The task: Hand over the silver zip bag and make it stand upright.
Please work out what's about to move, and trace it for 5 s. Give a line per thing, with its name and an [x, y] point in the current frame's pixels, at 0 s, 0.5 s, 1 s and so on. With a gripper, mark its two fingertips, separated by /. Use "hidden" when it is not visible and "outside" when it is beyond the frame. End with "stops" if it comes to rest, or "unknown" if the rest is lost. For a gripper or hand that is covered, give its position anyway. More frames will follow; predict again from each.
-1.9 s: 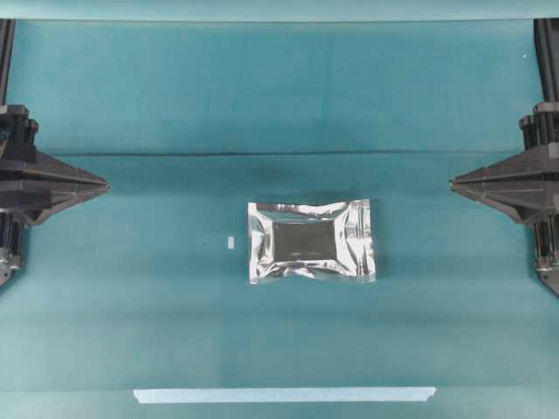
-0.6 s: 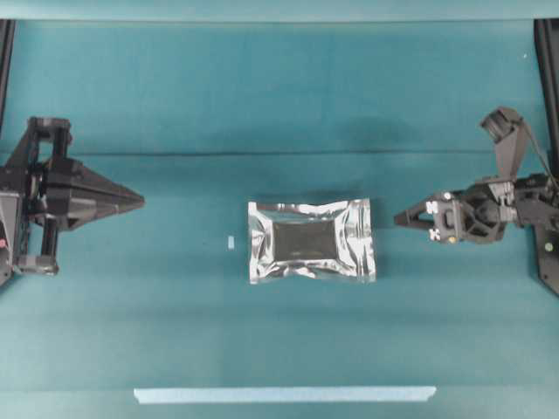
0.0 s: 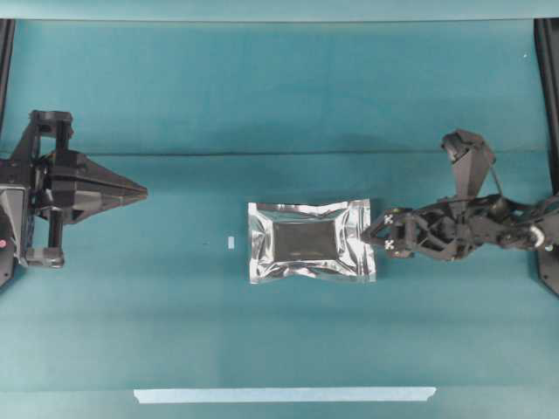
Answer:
silver zip bag: [311, 241] [311, 241] [311, 241] [310, 241] [312, 241] [316, 242] [326, 240] [312, 237] [309, 228] [305, 222] [303, 220]
left gripper: [147, 190]/[147, 194] [147, 189]/[147, 193] [147, 189]/[147, 193] [147, 189]/[147, 193] [147, 191]/[147, 194] [147, 193]/[147, 197] [148, 196]/[148, 200] [168, 196]/[168, 199] [188, 196]/[188, 200] [215, 202]/[215, 205] [233, 203]/[233, 207]
right gripper: [361, 235]/[363, 238] [347, 236]/[350, 239] [341, 236]/[343, 239] [339, 236]/[340, 239] [335, 232]/[336, 235] [330, 226]/[332, 229] [334, 219]/[336, 223] [320, 214]/[320, 217] [314, 208]/[314, 211] [310, 203]/[310, 207] [307, 202]/[307, 206]

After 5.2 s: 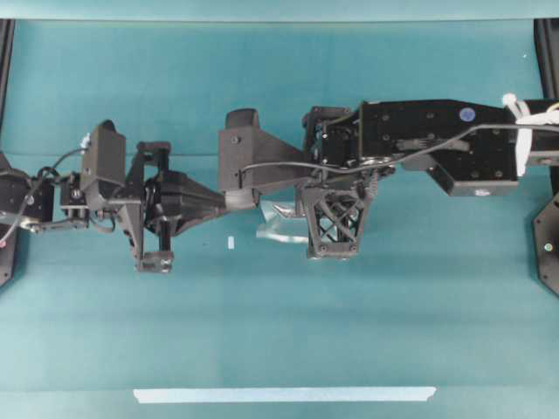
left gripper: [238, 203]/[238, 206] [242, 195]/[242, 199] [245, 186]/[245, 216] [249, 178]/[249, 232] [246, 179]/[244, 234] [244, 181]/[241, 236] [244, 182]/[241, 237] [249, 187]/[246, 242] [265, 195]/[265, 249] [280, 198]/[284, 247] [283, 200]/[291, 240]
right gripper: [307, 203]/[307, 206] [304, 205]/[304, 209] [302, 203]/[302, 206] [300, 201]/[300, 204] [299, 204]/[299, 208] [298, 209]/[298, 212] [297, 212]/[297, 216] stops

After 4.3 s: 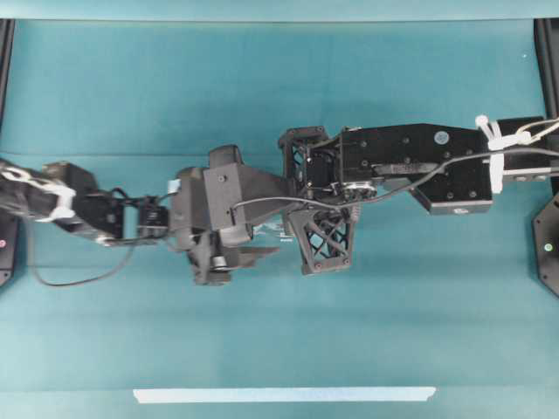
left gripper: [279, 196]/[280, 250] [282, 199]/[288, 243] [285, 202]/[296, 236] [287, 204]/[302, 230] stops
right gripper: [296, 215]/[296, 218] [296, 214]/[296, 217] [296, 213]/[296, 216] [297, 209]/[297, 218] [301, 197]/[303, 227] [307, 185]/[309, 236] [346, 181]/[343, 234] [353, 173]/[350, 226] stops

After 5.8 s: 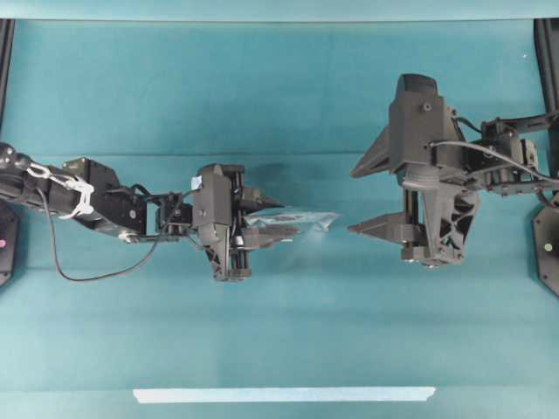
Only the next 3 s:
right gripper: [350, 175]/[348, 229] [351, 175]/[348, 229] [351, 176]/[348, 229] [351, 178]/[348, 231] [351, 180]/[348, 234] [351, 183]/[349, 237] [352, 186]/[349, 240]

